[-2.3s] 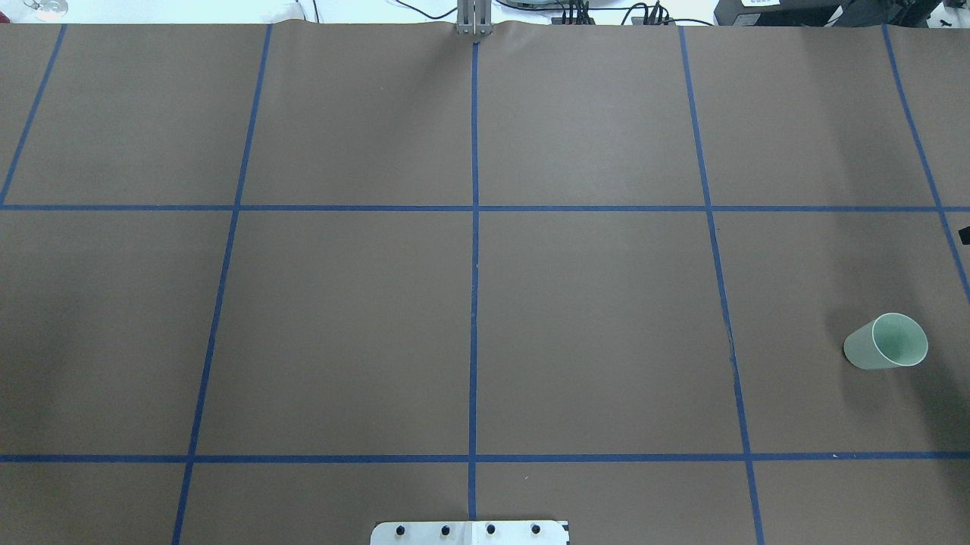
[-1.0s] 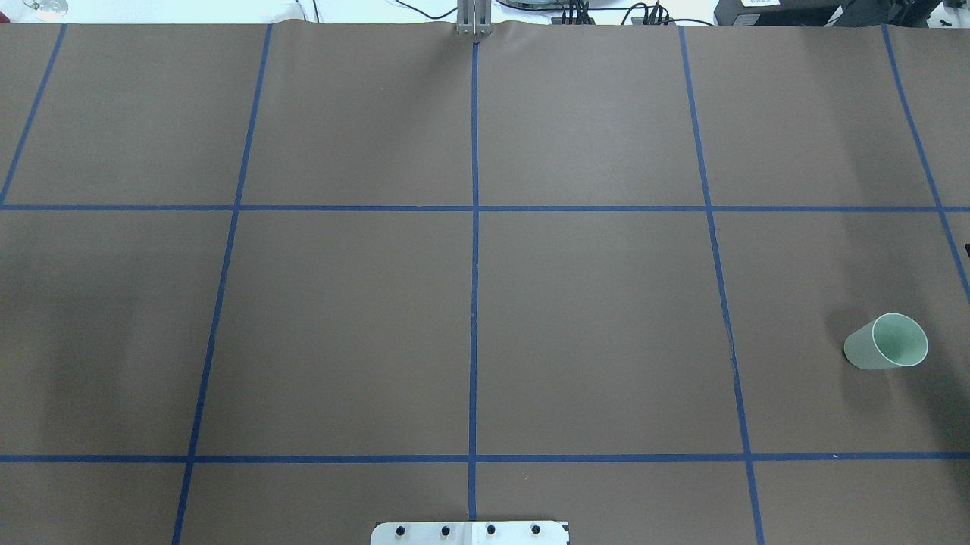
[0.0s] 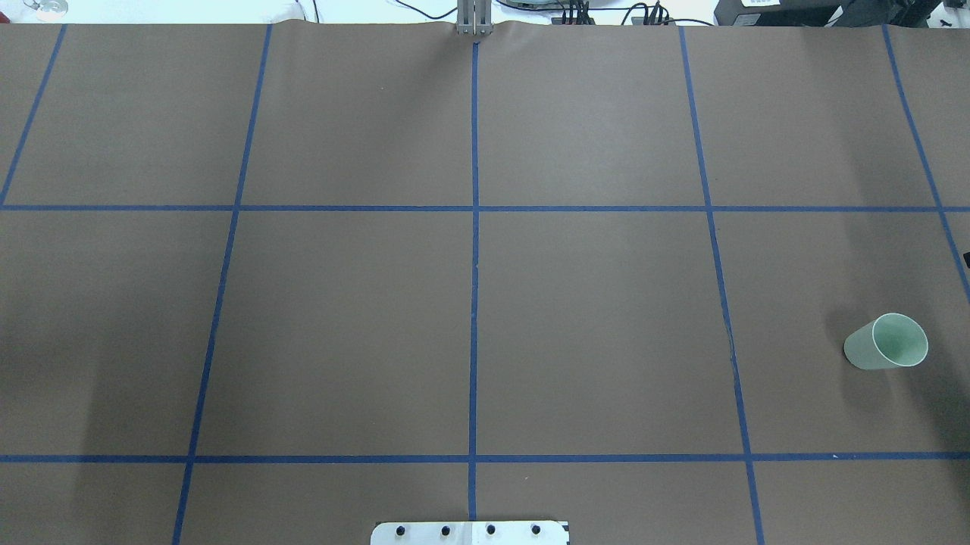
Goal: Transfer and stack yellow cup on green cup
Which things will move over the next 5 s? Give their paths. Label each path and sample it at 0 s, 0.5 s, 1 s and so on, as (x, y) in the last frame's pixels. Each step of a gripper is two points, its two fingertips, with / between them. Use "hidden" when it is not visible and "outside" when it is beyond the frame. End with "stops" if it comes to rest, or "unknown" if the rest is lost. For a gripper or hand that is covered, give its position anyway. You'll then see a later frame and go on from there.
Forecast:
robot's right gripper: outside outside outside outside outside outside outside outside outside outside (968, 269)/outside

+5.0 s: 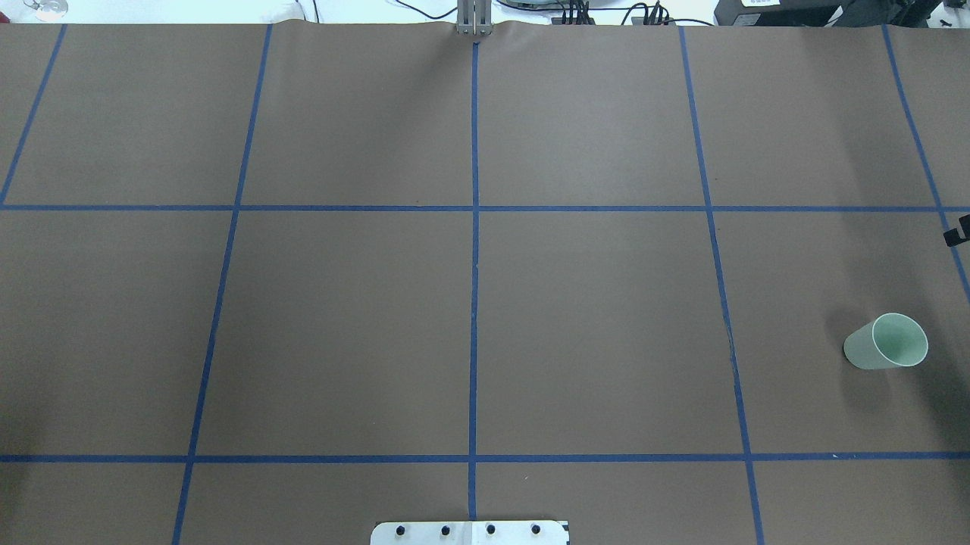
yellow cup: hidden hidden hidden hidden hidden hidden (273, 114) (403, 129) (460, 148) (512, 171) (517, 190)
robot's left gripper: outside outside outside outside outside (97, 116)/(135, 104) (294, 118)/(332, 122) (422, 138)/(456, 156) (486, 173)/(513, 201) (516, 165)/(542, 198) (520, 188)/(541, 227)
robot's right gripper: (968, 269)/outside (966, 263)/outside (965, 265)/outside (964, 267)/outside (954, 249)/outside (922, 229)/(967, 230) (879, 199)/(922, 195) (793, 150)/(840, 140) (704, 101)/(758, 102) (619, 115)/(677, 126) (587, 142)/(644, 158)

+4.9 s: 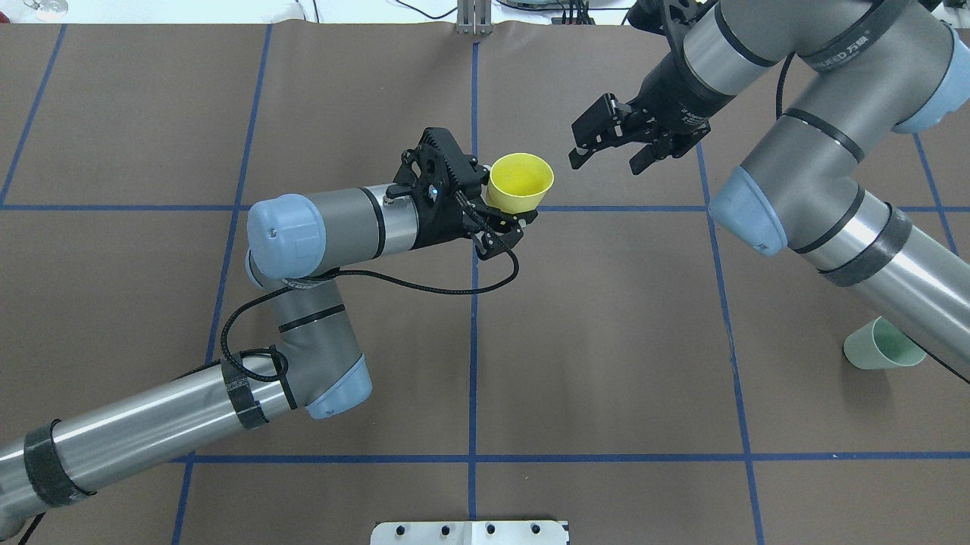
yellow cup: (518, 183) (516, 208) (529, 235) (533, 241) (537, 238) (547, 239) (549, 239) (554, 244) (562, 250) (677, 246) (792, 242)
robot's left gripper: (521, 178)/(544, 216) (524, 210)/(544, 250) (535, 226)/(554, 267) (542, 230)/(561, 272) (544, 225)/(565, 266) (554, 228)/(575, 270) (554, 229)/(576, 271) (557, 229)/(581, 275) (551, 225)/(582, 285) (544, 216)/(577, 274) (485, 228)/(519, 277)
robot's right gripper: (591, 135)/(649, 149) (577, 156)/(634, 172) (557, 181)/(614, 196) (545, 200)/(602, 212) (552, 210)/(599, 219) (552, 218)/(581, 223) (555, 219)/(579, 223) (568, 223)/(578, 225) (594, 227)/(597, 228) (666, 213)/(668, 213) (832, 251)/(834, 252)

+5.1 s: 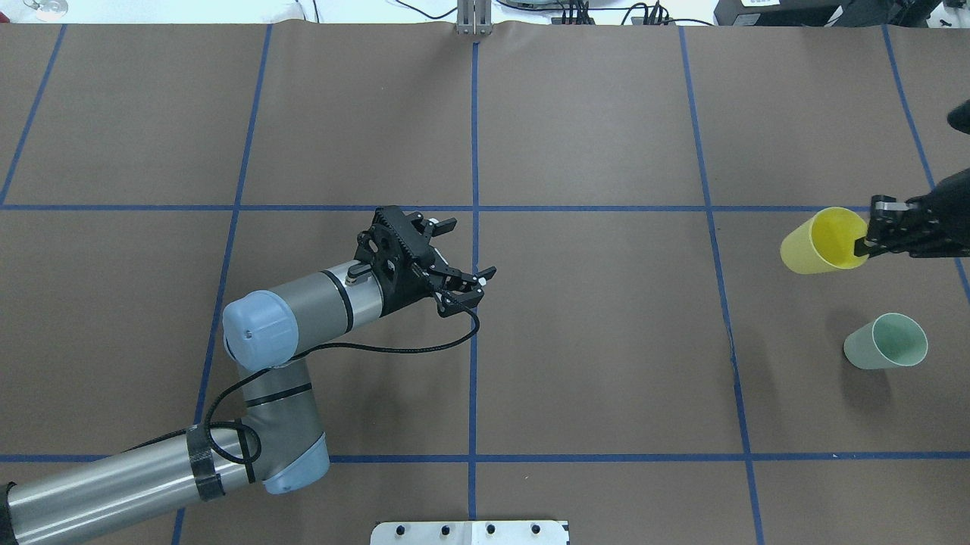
yellow cup: (824, 241) (903, 284) (921, 307) (924, 320) (928, 329) (926, 321) (926, 319) (912, 333) (903, 341) stops
robot's left gripper: (466, 225)/(501, 271) (438, 212)/(478, 249) (435, 214)/(476, 248) (435, 214)/(476, 248) (437, 215)/(478, 249) (436, 216)/(477, 249) (437, 216)/(478, 250) (438, 216)/(479, 250) (434, 212)/(476, 245) (364, 156)/(408, 184) (206, 101)/(253, 115)
robot's right gripper: (880, 268)/(882, 269) (961, 327)/(964, 329) outside (961, 372)/(964, 374) outside outside outside (968, 359)/outside (950, 342)/outside outside outside

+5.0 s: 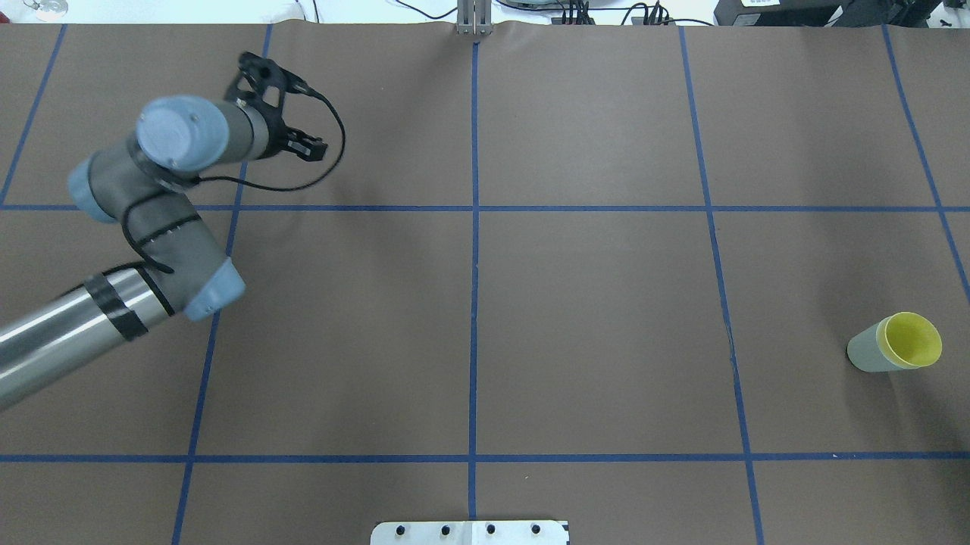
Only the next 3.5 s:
robot's left gripper: (206, 101)/(253, 115) (17, 85)/(69, 96) outside outside outside stops

